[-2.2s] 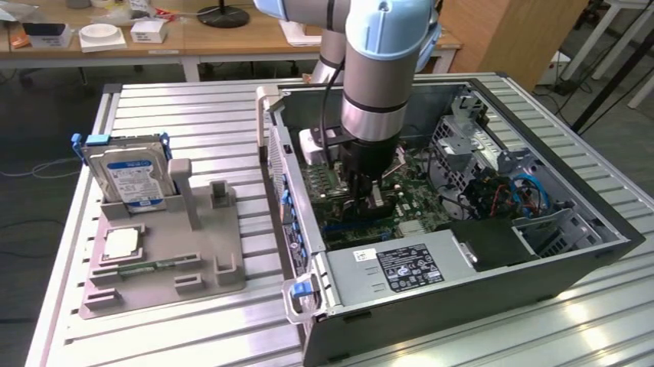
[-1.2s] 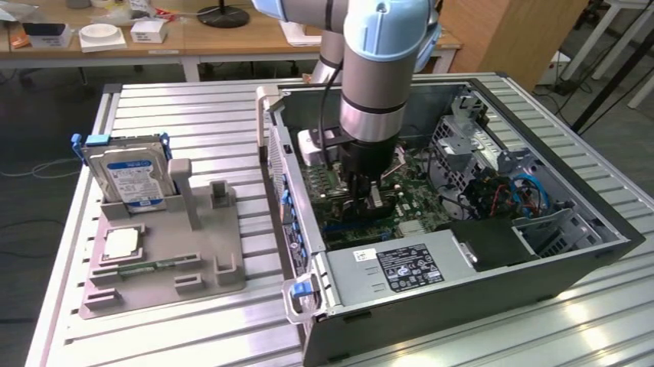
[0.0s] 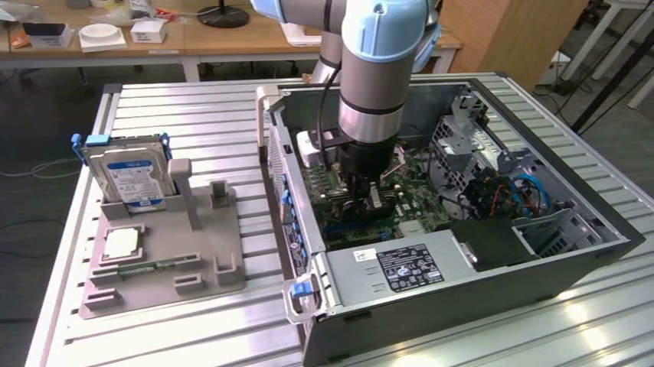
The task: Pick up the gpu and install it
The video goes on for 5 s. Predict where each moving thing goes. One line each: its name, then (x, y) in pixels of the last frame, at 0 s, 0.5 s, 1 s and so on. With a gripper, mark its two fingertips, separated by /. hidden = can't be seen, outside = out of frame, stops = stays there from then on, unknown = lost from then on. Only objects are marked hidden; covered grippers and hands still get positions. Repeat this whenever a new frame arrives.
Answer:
gripper: (352, 210)/(355, 218) (352, 211)/(355, 219) (352, 211)/(355, 219) (352, 211)/(355, 219) (352, 211)/(355, 219) (351, 209)/(356, 221) (349, 204)/(358, 225) (350, 198)/(360, 221) (352, 190)/(362, 212) (356, 189)/(361, 200) (358, 194)/(360, 196)

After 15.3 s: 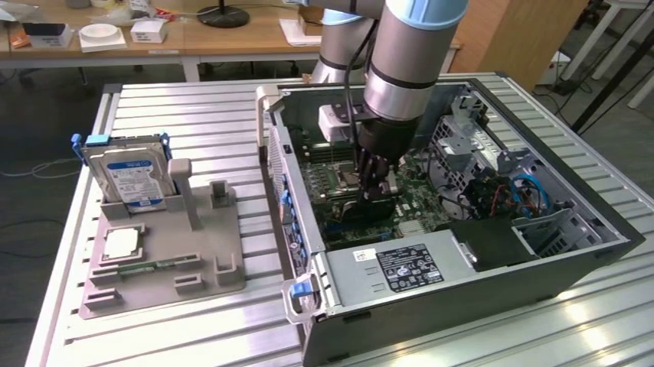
gripper: (362, 202)/(362, 202) (364, 195)/(364, 195) (358, 192)/(359, 192) (349, 193)/(349, 193) (337, 194)/(338, 194) (330, 194)/(330, 194) (325, 192)/(325, 192) (323, 191)/(323, 191) (322, 191)/(322, 191) stops

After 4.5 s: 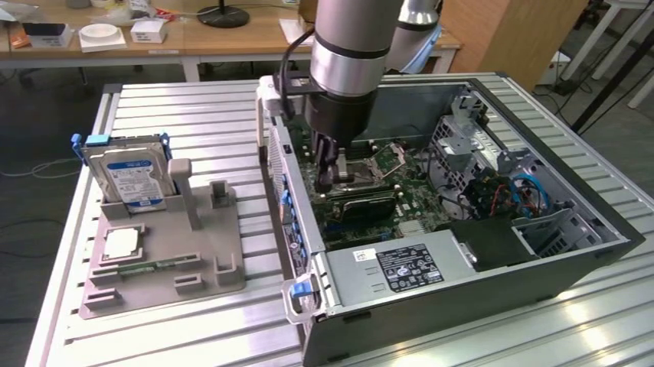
gripper: (321, 189)/(321, 189) (318, 189)/(318, 189) (312, 189)/(312, 189) (312, 189)/(312, 189) (310, 189)/(310, 190) (310, 190)/(310, 190) (308, 190)/(308, 190) (307, 191)/(307, 191) (308, 192)/(308, 192) (308, 191)/(308, 191) (313, 191)/(314, 191)

